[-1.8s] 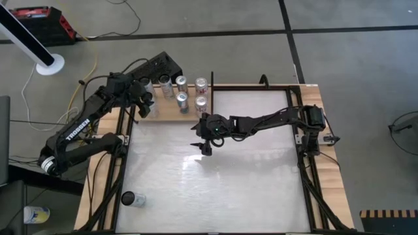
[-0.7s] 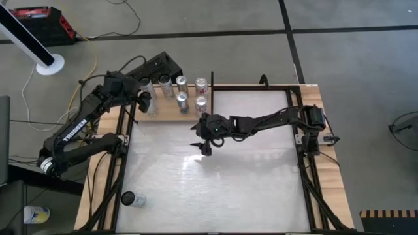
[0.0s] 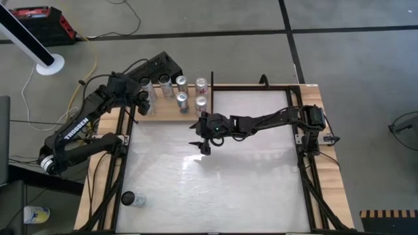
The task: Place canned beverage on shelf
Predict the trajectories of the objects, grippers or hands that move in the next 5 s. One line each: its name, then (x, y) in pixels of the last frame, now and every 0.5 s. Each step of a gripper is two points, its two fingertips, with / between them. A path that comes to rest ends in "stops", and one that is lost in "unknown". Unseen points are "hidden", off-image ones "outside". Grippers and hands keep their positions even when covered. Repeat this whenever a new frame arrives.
robot's left gripper: (140, 94)/(149, 101) (146, 97)/(151, 105) (144, 95)/(151, 105) (145, 86)/(153, 97) (162, 96)/(166, 106) (161, 108)/(161, 108) (152, 109)/(152, 109) (162, 116)/(162, 116) (160, 107)/(160, 107) (150, 106)/(150, 106) (153, 113)/(153, 113)

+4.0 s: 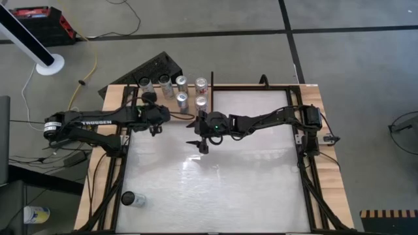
robot's left gripper: (160, 107)/(160, 107) (150, 106)/(150, 106) (153, 113)/(153, 113) (153, 106)/(153, 106) (147, 107)/(147, 107) (148, 112)/(148, 112) (131, 90)/(131, 90) (131, 91)/(131, 91) (135, 92)/(135, 92) (139, 90)/(139, 90) (155, 90)/(155, 90)

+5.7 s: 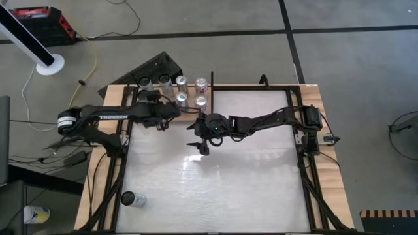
robot's left gripper: (162, 105)/(162, 105) (158, 105)/(158, 105) (154, 106)/(154, 106) (157, 106)/(157, 106) (149, 131)/(149, 131) (136, 178)/(136, 178) (127, 196)/(125, 198) (137, 187)/(128, 195) (145, 179)/(137, 189) (148, 178)/(140, 190) (153, 176)/(142, 193)

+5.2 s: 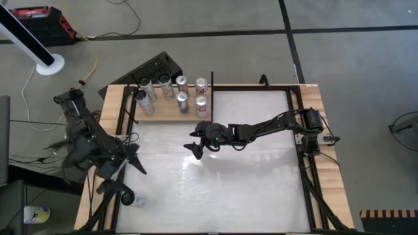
tall silver can with black top: (133, 199) (133, 199) (133, 199) (133, 199) (133, 199) (133, 199) (133, 199) (133, 199) (133, 199) (137, 196) (152, 178)
robot's left gripper: (147, 176)/(134, 193) (141, 179)/(126, 194) (137, 184)/(122, 197) (138, 183)/(123, 196) (138, 191)/(122, 203) (134, 195)/(116, 205) (136, 195)/(120, 205) (140, 197)/(124, 207) (138, 198)/(126, 206) (140, 196)/(129, 203) (150, 176)/(143, 186)

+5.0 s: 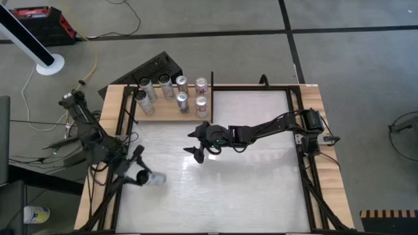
tall silver can with black top: (152, 178) (166, 151) (172, 128) (167, 114) (165, 108) stops
robot's left gripper: (150, 176)/(143, 186) (165, 149)/(162, 161) (172, 116)/(173, 127) (169, 109)/(170, 119) (167, 98)/(169, 107) (166, 93)/(170, 102) (164, 88)/(170, 100) (161, 87)/(171, 95) (161, 90)/(171, 99) (161, 93)/(169, 100) (168, 96)/(172, 105)
robot's right gripper: (184, 148)/(188, 136) (190, 144)/(195, 130) (205, 128)/(210, 115) (212, 140)/(214, 128) (217, 141)/(219, 129) stops

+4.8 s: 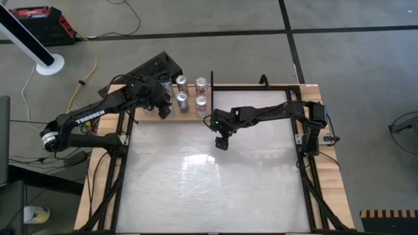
robot's left gripper: (166, 95)/(171, 103) (167, 95)/(172, 105) (165, 91)/(172, 103) (161, 91)/(171, 99) (161, 93)/(169, 100) (167, 96)/(171, 104) (164, 91)/(171, 103) (163, 84)/(171, 95) (157, 86)/(168, 94) (159, 90)/(169, 98) (162, 91)/(170, 98)

